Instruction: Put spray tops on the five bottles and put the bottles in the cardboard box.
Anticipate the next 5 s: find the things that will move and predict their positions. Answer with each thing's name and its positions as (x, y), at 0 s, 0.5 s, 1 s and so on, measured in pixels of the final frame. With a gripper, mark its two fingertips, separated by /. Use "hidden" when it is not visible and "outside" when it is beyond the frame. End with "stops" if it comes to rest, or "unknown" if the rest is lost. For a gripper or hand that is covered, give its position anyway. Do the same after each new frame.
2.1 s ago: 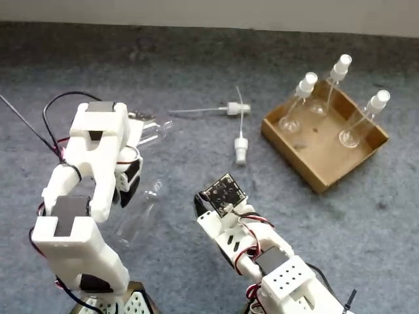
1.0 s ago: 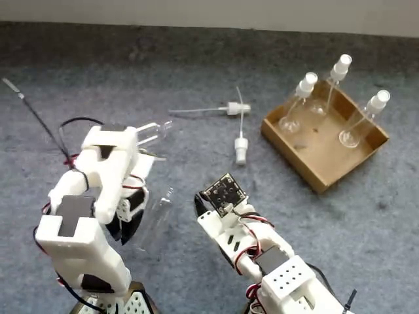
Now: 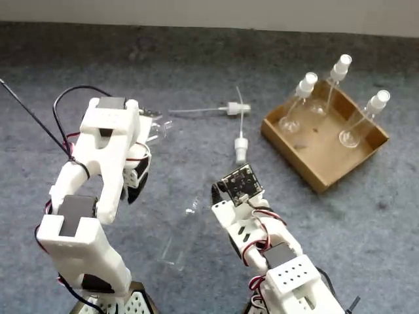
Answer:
clear plastic bottle: (181, 235) (184, 236) (185, 237) (185, 237) (185, 237) (185, 237) (185, 237) (185, 237) (190, 241) (198, 238) (228, 220)
left gripper: (122, 200)/(130, 204) (122, 186)/(130, 188) (122, 191)/(132, 192) (125, 196)/(135, 195) (122, 193)/(133, 190) (118, 188)/(130, 184) (114, 183)/(126, 178) (99, 183)/(111, 176) stops
right gripper: (213, 184)/(219, 182) (214, 184)/(220, 181) (219, 184)/(225, 182) (234, 182)/(241, 179) (219, 191)/(233, 189) (196, 204)/(217, 203) (173, 217)/(202, 217) (172, 228)/(202, 229) (179, 235)/(205, 236) (186, 231)/(211, 229) (214, 217)/(240, 211)

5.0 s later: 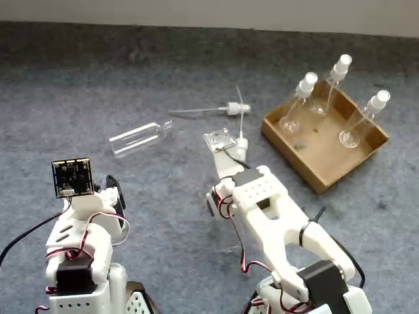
clear plastic bottle: (228, 220) (245, 211) (255, 207) (255, 210) (254, 213) (254, 216) (255, 217) (255, 217) (255, 217) hidden hidden
left gripper: (96, 183)/(109, 175) (99, 183)/(112, 175) (101, 183)/(114, 175) (102, 183)/(114, 175) (102, 183)/(115, 176) (103, 183)/(115, 176) (103, 183)/(115, 176) (103, 183)/(115, 176) (103, 183)/(115, 176) (103, 183)/(115, 176) (113, 184)/(124, 178)
right gripper: (214, 217)/(240, 211) (228, 210)/(253, 200) (236, 207)/(261, 195) (237, 209)/(262, 197) (238, 211)/(263, 200) (239, 215)/(264, 202) (240, 217)/(266, 203) (240, 217)/(267, 203) (242, 223)/(268, 210) (241, 216)/(265, 203) (244, 196)/(268, 185)

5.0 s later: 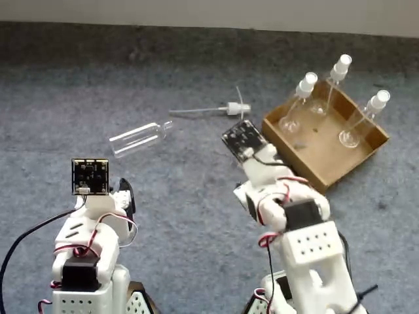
clear plastic bottle: hidden hidden (264, 181) (264, 181) (271, 180) (277, 180) (282, 181) stops
left gripper: (111, 184)/(122, 178) (132, 185)/(142, 184) (150, 186)/(159, 189) (143, 189)/(153, 194) (149, 187)/(158, 192) (166, 175)/(175, 180) (186, 160)/(195, 165) (209, 156)/(222, 161) (222, 157)/(243, 160) (233, 157)/(259, 159) (234, 156)/(249, 159)
right gripper: (244, 197)/(268, 185) (247, 187)/(272, 179) (249, 178)/(276, 174) (249, 178)/(276, 174) (255, 177)/(282, 174) (260, 177)/(288, 175) (266, 178)/(293, 176) stops

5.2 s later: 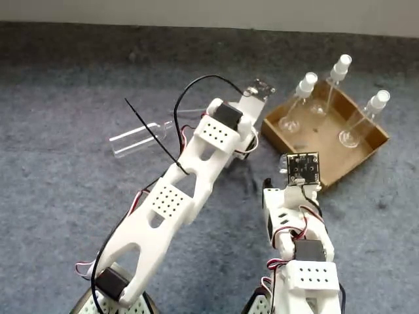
white spray top with tube: hidden hidden hidden hidden (214, 103) (195, 156) (180, 190) (174, 198) (174, 195) (174, 191) (174, 191)
left gripper: (235, 155)/(245, 160) (237, 132)/(246, 136) (229, 117)/(239, 120) (219, 112)/(229, 116) (198, 135)/(208, 139) (170, 182)/(178, 190) (148, 204)/(153, 213) (145, 200)/(145, 211) (143, 194)/(143, 213) (148, 190)/(160, 199) (143, 195)/(156, 207)

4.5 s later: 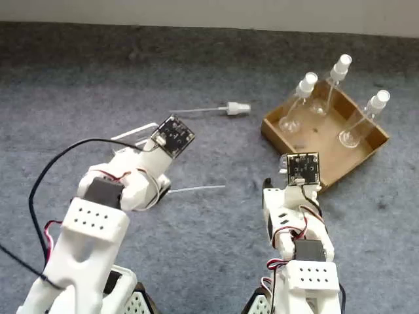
white spray top with tube: (174, 191) (174, 191) (174, 191) (174, 191) (174, 191) (174, 191) (174, 191) (174, 189) (174, 186) (171, 189) (165, 196)
left gripper: (148, 190)/(160, 199) (143, 195)/(156, 207) (136, 202)/(156, 211) (133, 200)/(157, 200) (132, 196)/(158, 192) (133, 197)/(163, 192) (138, 199)/(173, 186) (142, 201)/(189, 167) (141, 199)/(191, 155) (137, 194)/(172, 163) (134, 188)/(150, 178)

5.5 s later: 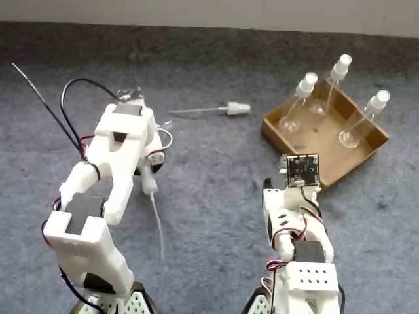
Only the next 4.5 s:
clear plastic bottle: (283, 181) (283, 181) (283, 181) (283, 181) (283, 181) (283, 181) (273, 178) (254, 172) (235, 166) (227, 161)
white spray top with tube: (153, 202) (144, 199) (148, 204) (152, 209) (151, 209) (150, 209) (149, 198) (148, 176) (147, 154) (164, 129)
left gripper: (138, 175)/(154, 173) (145, 165)/(164, 169) (145, 170)/(174, 177) (144, 185)/(166, 191) (144, 188)/(167, 194) (145, 189)/(168, 197) (144, 179)/(168, 187) (143, 159)/(166, 163) (142, 138)/(163, 140) (158, 113)/(181, 116)
right gripper: (268, 178)/(295, 177) (268, 178)/(295, 177) (268, 178)/(295, 177) (268, 178)/(295, 177) (268, 178)/(295, 177) (268, 178)/(295, 177) (257, 174)/(285, 171) (237, 167)/(265, 160) (217, 160)/(246, 148) (208, 153)/(236, 140)

